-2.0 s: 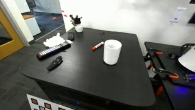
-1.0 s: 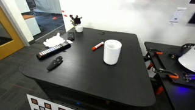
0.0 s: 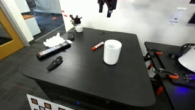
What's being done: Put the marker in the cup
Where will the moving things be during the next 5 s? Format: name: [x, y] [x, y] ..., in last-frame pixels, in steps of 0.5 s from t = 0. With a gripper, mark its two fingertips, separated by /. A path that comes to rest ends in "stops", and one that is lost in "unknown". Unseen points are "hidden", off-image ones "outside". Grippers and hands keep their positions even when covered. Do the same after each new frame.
red and white marker: [98, 46] [98, 46] [98, 46] [98, 46] [98, 46] [98, 46] [98, 46] [98, 46] [98, 46] [97, 42] [95, 38]
gripper: [101, 12]/[108, 17] [101, 22]/[109, 26] [101, 22]/[109, 26] [98, 29]/[108, 32] [95, 33]/[105, 36] [93, 37]/[103, 41] [93, 41]/[103, 44] [92, 43]/[102, 47] [94, 46]/[98, 48] [95, 47]/[97, 48] [92, 39]/[94, 41]

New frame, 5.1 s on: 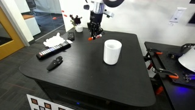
red and white marker: [95, 37] [101, 26] [106, 15] [107, 16] [106, 19] [106, 22] [106, 26] [106, 25] [108, 23] [111, 22] [114, 22]
gripper: [92, 38]/[94, 39] [97, 27]/[98, 29] [103, 15]/[105, 16] [103, 17]/[105, 18] [103, 18]/[105, 19] [102, 23]/[105, 23] [103, 26]/[106, 27] [103, 26]/[107, 26] [106, 23]/[110, 23] [112, 20]/[116, 19] [113, 21]/[117, 22]

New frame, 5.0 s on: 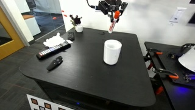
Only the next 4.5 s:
red and white marker: [114, 22] [117, 26] [118, 31] [118, 36] [116, 43] [110, 51] stops
gripper: [113, 21]/[117, 22] [116, 25]/[120, 25] [117, 30]/[121, 30] [117, 35]/[121, 34] [115, 40]/[120, 40] [109, 41]/[124, 39] [109, 36]/[128, 33] [108, 13]/[132, 9] outside outside

